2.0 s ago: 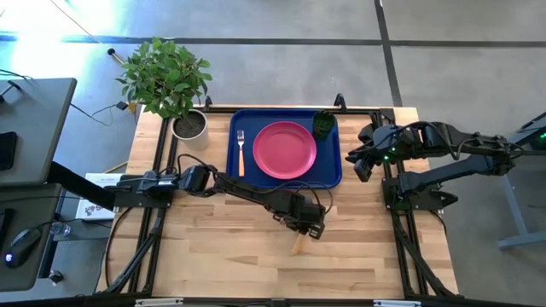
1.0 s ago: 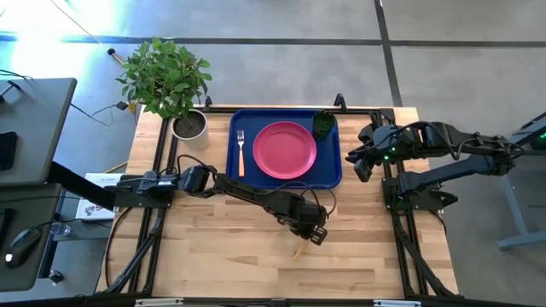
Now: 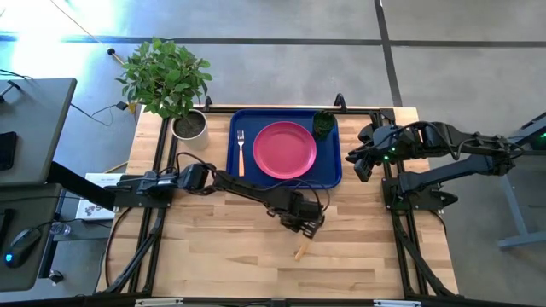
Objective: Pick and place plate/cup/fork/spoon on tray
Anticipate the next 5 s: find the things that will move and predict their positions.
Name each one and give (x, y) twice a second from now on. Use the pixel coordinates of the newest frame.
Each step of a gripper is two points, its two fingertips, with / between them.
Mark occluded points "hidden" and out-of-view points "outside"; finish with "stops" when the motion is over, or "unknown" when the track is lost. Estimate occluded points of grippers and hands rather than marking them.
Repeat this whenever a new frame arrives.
robot's left gripper: (295, 227)/(295, 227) (294, 227)/(297, 229) (305, 226)/(308, 229) (314, 237)/(315, 238) (297, 245)/(297, 245) (298, 242)/(298, 242) (304, 236)/(304, 236) (314, 239)/(318, 242) (309, 237)/(314, 241) (307, 235)/(312, 238) (308, 230)/(314, 234)
robot's right gripper: (346, 159)/(348, 155) (346, 158)/(348, 154) (346, 156)/(349, 153) (346, 156)/(349, 153) (346, 156)/(349, 153) (353, 156)/(356, 153) (357, 156)/(361, 154) stops

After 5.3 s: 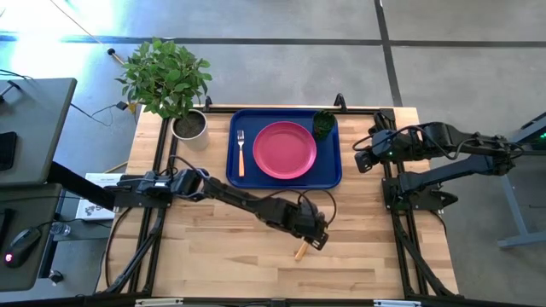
robot's left gripper: (308, 230)/(314, 234) (307, 234)/(312, 237) (308, 241)/(312, 244) (308, 235)/(313, 238) (300, 226)/(304, 230) (273, 214)/(277, 219) (253, 218)/(256, 224) (250, 227)/(252, 233) stops
robot's right gripper: (357, 154)/(361, 152) (357, 154)/(361, 152) (357, 154)/(361, 153) (356, 156)/(360, 154) (360, 184)/(363, 182) (349, 213)/(353, 209) (330, 236)/(333, 233) (321, 240)/(325, 237) (316, 238)/(320, 235) (312, 233)/(316, 231) (308, 228)/(312, 225)

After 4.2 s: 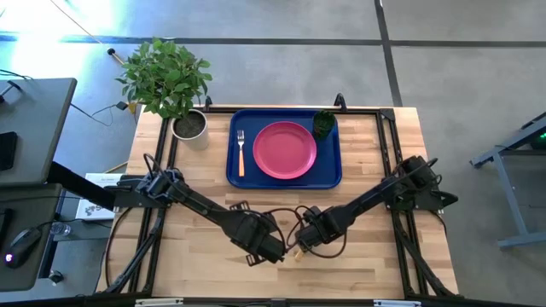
robot's left gripper: (249, 228)/(251, 234) (249, 227)/(251, 233) (251, 224)/(253, 230) (250, 226)/(252, 232) (251, 223)/(253, 230) (262, 220)/(265, 225) (275, 221)/(279, 226) (283, 221)/(287, 225) (298, 226)/(302, 231) stops
robot's right gripper: (314, 237)/(318, 235) (310, 231)/(314, 229) (307, 226)/(311, 224) (311, 234)/(315, 232) (319, 225)/(323, 222) (335, 209)/(338, 206) (338, 207)/(342, 204) (339, 207)/(342, 204) (338, 207)/(342, 204) (338, 203)/(341, 201) (338, 201)/(341, 199)

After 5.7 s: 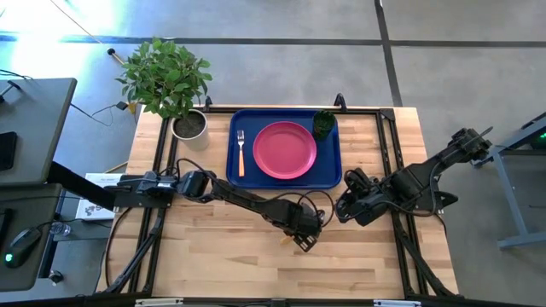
spoon with wooden handle: (304, 228) (301, 226) (299, 227) (298, 228) (297, 227) (294, 223) (288, 207) (281, 189) (273, 170) (271, 161) (265, 157)
robot's left gripper: (293, 227)/(300, 234) (292, 224)/(294, 227) (291, 227)/(293, 230) (291, 233)/(293, 236) (292, 233)/(294, 236) (286, 227)/(288, 229) (283, 213)/(285, 215) (274, 187)/(276, 190) (267, 170)/(269, 172) (263, 162)/(266, 163) (258, 159)/(260, 160)
robot's right gripper: (338, 201)/(341, 198) (337, 201)/(341, 198) (337, 199)/(341, 197) (337, 199)/(340, 197) (337, 200)/(341, 198) (338, 200)/(341, 197) (344, 185)/(347, 183) stops

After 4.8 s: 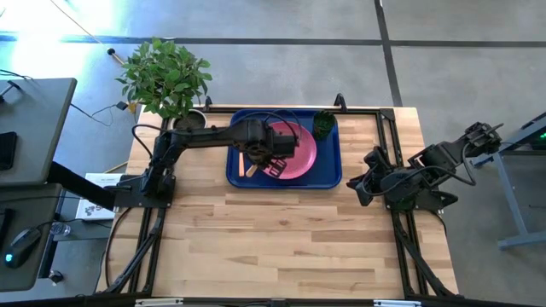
spoon with wooden handle: (266, 158) (264, 157) (241, 163) (236, 155) (238, 151) (244, 150) (248, 153) stops
robot's left gripper: (258, 159)/(260, 160) (257, 157)/(259, 159) (237, 165)/(240, 166) (235, 162)/(237, 162) (238, 155)/(240, 155) (244, 156)/(246, 156) (246, 160)/(249, 159) (248, 160)/(250, 160) stops
robot's right gripper: (348, 184)/(351, 182) (348, 185)/(351, 182) (347, 183)/(350, 180) (346, 178)/(349, 177) (344, 168)/(347, 167) stops

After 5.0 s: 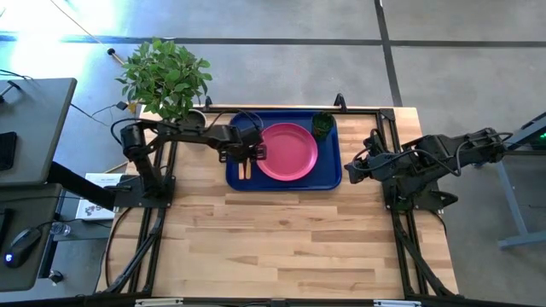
robot's left gripper: (247, 160)/(253, 160) (242, 156)/(249, 156) (246, 152)/(252, 155) (239, 166)/(240, 174) (220, 177)/(218, 185) (216, 181)/(214, 189) (217, 185)/(215, 193) stops
robot's right gripper: (345, 166)/(349, 165) (345, 166)/(349, 165) (345, 161)/(349, 159) (343, 155)/(346, 153) (338, 148)/(341, 147) (338, 147)/(341, 145) (336, 149)/(339, 147) (353, 154)/(353, 149) (352, 182)/(350, 177) (345, 192)/(343, 187) (342, 194)/(341, 189)

